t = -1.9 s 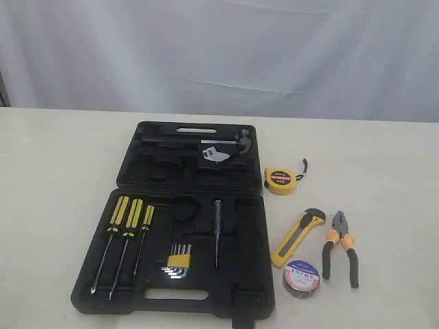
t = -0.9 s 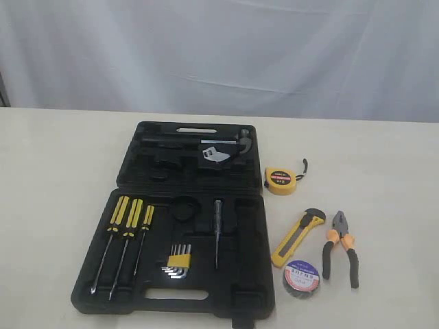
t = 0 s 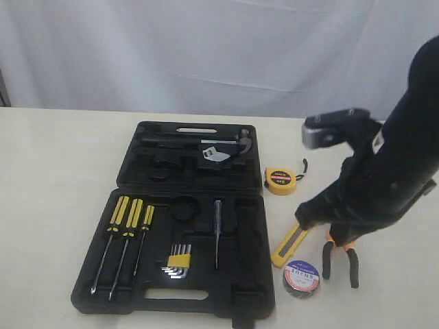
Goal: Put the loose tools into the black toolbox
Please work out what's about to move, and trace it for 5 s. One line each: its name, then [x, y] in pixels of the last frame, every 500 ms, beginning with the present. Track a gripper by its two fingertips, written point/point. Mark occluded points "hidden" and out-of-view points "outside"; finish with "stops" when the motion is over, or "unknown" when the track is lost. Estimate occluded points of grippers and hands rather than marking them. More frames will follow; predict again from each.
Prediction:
black electrical tape roll: [301, 279] [301, 279] [301, 279] [301, 279] [301, 279] [302, 280] [303, 281] [301, 283] [307, 264] [252, 223] [197, 199]
robot's right gripper: [399, 161]/[399, 161] [377, 207]/[377, 207] [331, 210]/[371, 198] [335, 200]/[370, 187] [338, 215]/[374, 197] [334, 215]/[370, 199] [330, 214]/[366, 198] [332, 220]/[363, 206] [346, 215]/[377, 202] [307, 147]/[340, 141] [242, 124]/[270, 116]

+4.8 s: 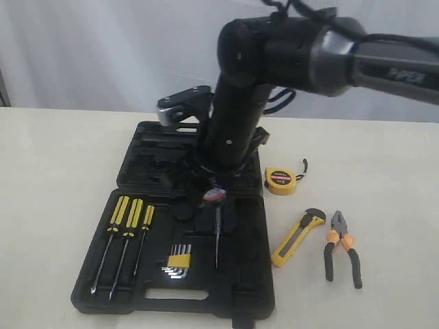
black electrical tape roll: [211, 195] [178, 204] [180, 202] [180, 205] [182, 208] stops
robot's right gripper: [268, 125]/[299, 117] [234, 134]/[260, 125] [237, 134]/[263, 125] [236, 139]/[261, 130] [239, 142]/[265, 133] [238, 137]/[267, 127] [257, 123]/[257, 123] [254, 134]/[254, 134] [252, 128]/[252, 128] [254, 130]/[254, 130] [253, 131]/[253, 131]

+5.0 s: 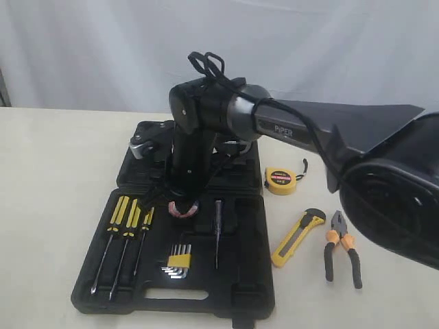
robot's right gripper: [253, 131]/[253, 131] [250, 138]/[250, 138] [249, 134]/[249, 134] [253, 118]/[253, 118] [305, 93]/[305, 93] [421, 140]/[421, 140] [357, 162]/[373, 164] [342, 161]/[380, 172] [340, 158]/[376, 171] [342, 157]/[378, 171] [343, 162]/[379, 177]

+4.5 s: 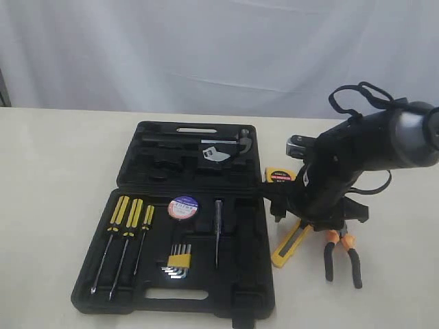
yellow utility knife: [298, 237] [298, 238] [299, 240] [298, 237] [292, 222] [268, 227] [255, 235] [250, 245] [247, 244] [248, 246] [253, 241]
robot's right gripper: [342, 157]/[378, 171] [343, 162]/[379, 177] [344, 169]/[374, 180] [350, 171]/[368, 178] [354, 140]/[374, 145] [320, 139]/[338, 143] [303, 145]/[321, 148] [301, 160]/[319, 164] [298, 160]/[316, 164] [296, 161]/[317, 166] [291, 164]/[324, 171]

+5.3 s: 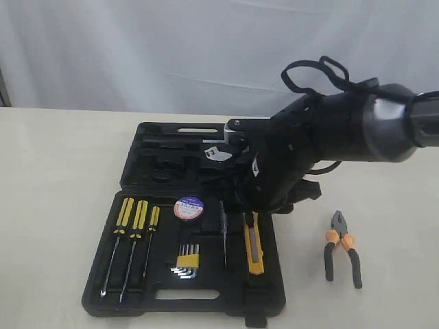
robot's right gripper: [293, 140]/[327, 147] [323, 160]/[324, 160] [317, 174]/[317, 174] [315, 170]/[315, 170] [316, 172]/[316, 172] [314, 174]/[315, 174] [363, 99]/[363, 99] [386, 81]/[386, 81] [376, 76]/[376, 76] [370, 108]/[370, 108] [351, 111]/[351, 111]

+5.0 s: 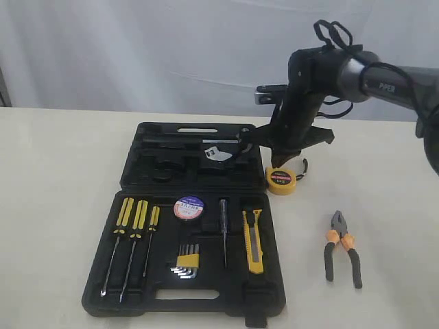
yellow tape measure: [281, 181] [281, 181] [281, 181] [281, 181] [282, 181] [285, 182] [288, 169] [260, 148] [241, 147] [241, 157] [242, 167]
robot's right gripper: [351, 111]/[351, 111] [340, 111]/[356, 113] [340, 115]/[369, 119] [344, 113]/[373, 117] [338, 117]/[373, 122] [336, 130]/[371, 135] [339, 131]/[371, 135] [326, 86]/[360, 91] [299, 77]/[333, 85] [295, 102]/[326, 110] [298, 111]/[328, 118]

